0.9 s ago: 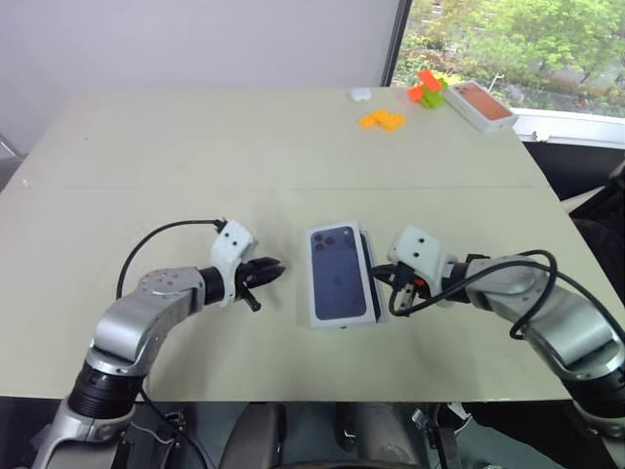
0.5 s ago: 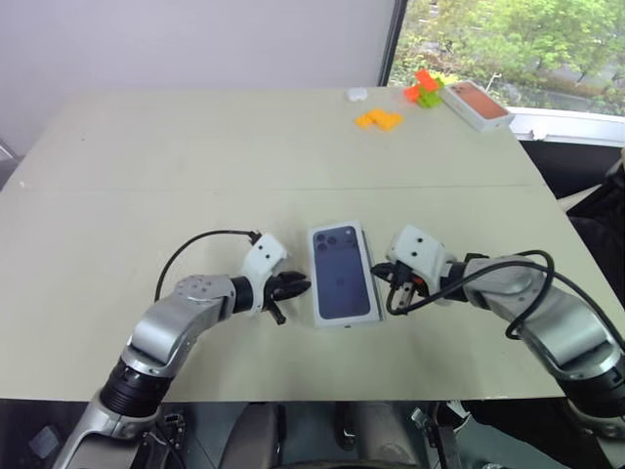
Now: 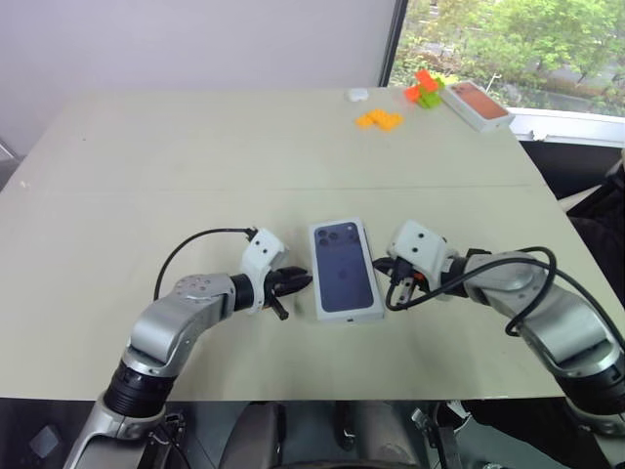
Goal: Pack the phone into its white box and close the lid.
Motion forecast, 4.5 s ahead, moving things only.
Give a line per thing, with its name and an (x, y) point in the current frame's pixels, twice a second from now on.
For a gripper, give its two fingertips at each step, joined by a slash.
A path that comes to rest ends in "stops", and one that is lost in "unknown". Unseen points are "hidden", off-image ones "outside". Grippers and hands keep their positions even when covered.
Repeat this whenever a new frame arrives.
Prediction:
left gripper: (313, 278)/(309, 272) (316, 277)/(311, 271) (319, 275)/(313, 269) (321, 274)/(315, 268) (321, 279)/(315, 273) (325, 279)/(319, 273) (329, 279)/(324, 273) (324, 261)/(318, 256) (292, 229)/(286, 224) (244, 223)/(235, 219)
right gripper: (372, 264)/(374, 261) (375, 263)/(377, 260) (379, 270)/(380, 267) (381, 272)/(383, 269) (379, 278)/(381, 275) (373, 289)/(376, 285) (367, 300)/(370, 296) (362, 276)/(365, 272) (373, 243)/(376, 241) (402, 239)/(405, 236)

